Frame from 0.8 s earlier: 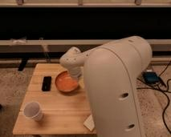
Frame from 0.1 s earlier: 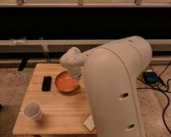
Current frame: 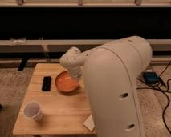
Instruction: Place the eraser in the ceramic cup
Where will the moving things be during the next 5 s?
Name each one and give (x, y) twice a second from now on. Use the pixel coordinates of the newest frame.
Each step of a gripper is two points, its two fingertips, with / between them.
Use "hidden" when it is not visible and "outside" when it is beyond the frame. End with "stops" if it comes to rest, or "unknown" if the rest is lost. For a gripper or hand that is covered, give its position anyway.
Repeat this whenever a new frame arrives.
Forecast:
robot's right gripper: (83, 89)/(71, 78) (83, 89)/(71, 78) (83, 89)/(71, 79) (82, 88)/(70, 78) (71, 84)/(55, 78) (56, 85)/(38, 83) (51, 83)/(33, 83) (49, 80)/(32, 81) (51, 80)/(34, 81) (54, 81)/(38, 81) (51, 82)/(42, 82)

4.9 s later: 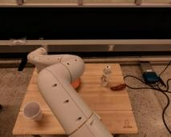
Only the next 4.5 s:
black eraser: hidden (44, 83) (42, 85) (38, 89) (35, 93) (33, 98) (32, 102) (31, 104) (32, 105) (33, 113)
robot's right gripper: (51, 82)/(42, 82) (46, 82)/(45, 82) (40, 80)/(39, 81) (33, 83)/(32, 83) (32, 89)/(31, 89) (30, 93)/(29, 93) (30, 96)/(28, 97) (36, 97)/(21, 100) (41, 97)/(17, 102) (41, 98)/(17, 102)

